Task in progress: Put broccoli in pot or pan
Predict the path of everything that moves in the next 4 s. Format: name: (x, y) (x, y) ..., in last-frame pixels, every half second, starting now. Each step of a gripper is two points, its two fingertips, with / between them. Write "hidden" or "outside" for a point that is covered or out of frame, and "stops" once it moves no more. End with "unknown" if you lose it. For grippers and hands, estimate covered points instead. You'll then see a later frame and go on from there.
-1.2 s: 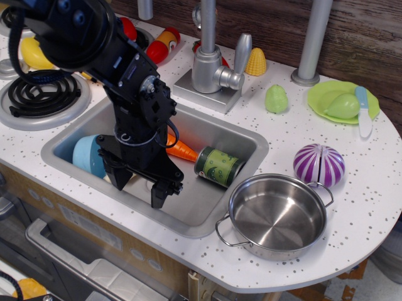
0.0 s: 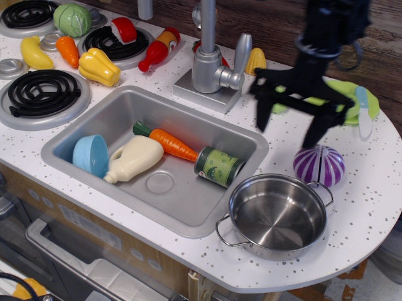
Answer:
light green toy broccoli: (276, 99) (276, 99) (276, 99) (276, 99) (276, 99) (276, 101) (289, 92) (264, 151) (249, 187)
black robot gripper: (261, 131)/(307, 149) (270, 104)/(308, 121) (268, 77)/(300, 93) (262, 74)/(292, 90) (259, 93)/(290, 107) (260, 106)/(285, 117) (270, 102)/(300, 112) (242, 161)/(278, 172) (225, 196)/(265, 208)

